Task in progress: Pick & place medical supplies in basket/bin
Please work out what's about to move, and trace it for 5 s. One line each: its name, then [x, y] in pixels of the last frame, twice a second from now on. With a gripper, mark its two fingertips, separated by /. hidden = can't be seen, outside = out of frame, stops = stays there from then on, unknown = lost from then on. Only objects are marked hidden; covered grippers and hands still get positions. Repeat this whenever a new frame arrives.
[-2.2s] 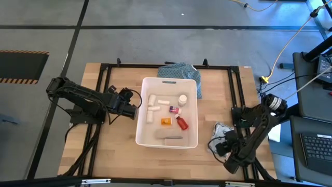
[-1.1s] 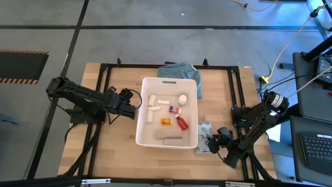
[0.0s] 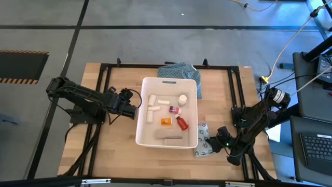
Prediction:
grey patterned pouch: [204, 140] [203, 140] [202, 140] [201, 140] [200, 140] [198, 139] stops
robot's right gripper: [206, 139]/[209, 138] [206, 140]/[209, 138] [204, 141]/[209, 138] [203, 141]/[208, 138] [201, 139]/[206, 137] [201, 140]/[206, 136] [199, 142]/[204, 138] [198, 143]/[202, 139] [195, 141]/[199, 137] stops

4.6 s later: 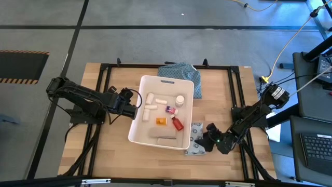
grey patterned pouch: [195, 139] [196, 139] [197, 139] [199, 140] [207, 145] [213, 126] [193, 108] [168, 92] [162, 101] [157, 111] [157, 114]
robot's right gripper: [194, 142]/[198, 136] [193, 140]/[196, 135] [193, 139]/[195, 136] [196, 140]/[198, 137] [209, 146]/[207, 142] [220, 131]/[216, 124] [204, 103]/[205, 96] [172, 99]/[173, 91] [163, 109]/[163, 103] [164, 116]/[162, 110] [165, 121]/[163, 116]

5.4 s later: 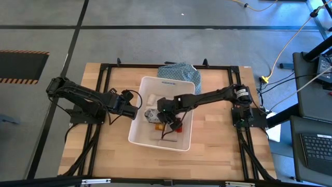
grey patterned pouch: [156, 116] [160, 118] stops
robot's left gripper: [126, 100]/[126, 100] [126, 100]/[126, 100] [126, 100]/[126, 100] [127, 97]/[127, 97] [124, 95]/[124, 95] [124, 104]/[124, 104] [122, 88]/[122, 88] [118, 86]/[119, 86] [122, 92]/[122, 92] [127, 96]/[127, 96] [129, 98]/[129, 98]
robot's right gripper: [164, 121]/[161, 116] [166, 125]/[161, 116] [164, 121]/[158, 110] [173, 126]/[168, 114] [196, 115]/[194, 101] [206, 120]/[204, 108] [209, 115]/[208, 103] stops

